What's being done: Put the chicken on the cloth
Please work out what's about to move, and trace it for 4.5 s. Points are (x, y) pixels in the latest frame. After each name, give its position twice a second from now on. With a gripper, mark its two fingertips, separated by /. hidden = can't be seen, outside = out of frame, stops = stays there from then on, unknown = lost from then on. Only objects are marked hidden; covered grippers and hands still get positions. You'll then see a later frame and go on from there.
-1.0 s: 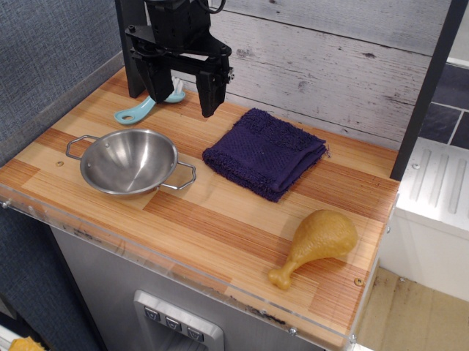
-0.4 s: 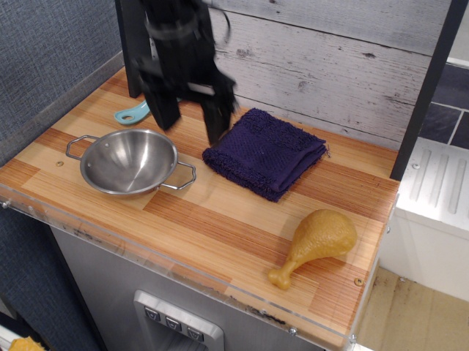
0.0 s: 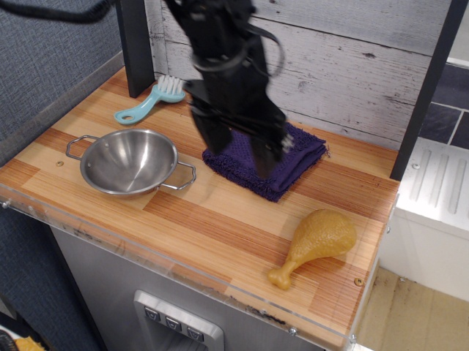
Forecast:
yellow toy chicken drumstick: (320, 241) (320, 241) (320, 241) (317, 234) (322, 223) (316, 200) (296, 162) (281, 132) stops
black robot gripper: (218, 153)/(265, 178) (234, 191)/(279, 220) (251, 228)/(293, 263) (265, 246)/(298, 277) (276, 241)/(295, 260) (272, 223)/(290, 238) (258, 189)/(277, 200) (245, 160)/(266, 167) (241, 146)/(268, 153) (230, 117)/(275, 134)

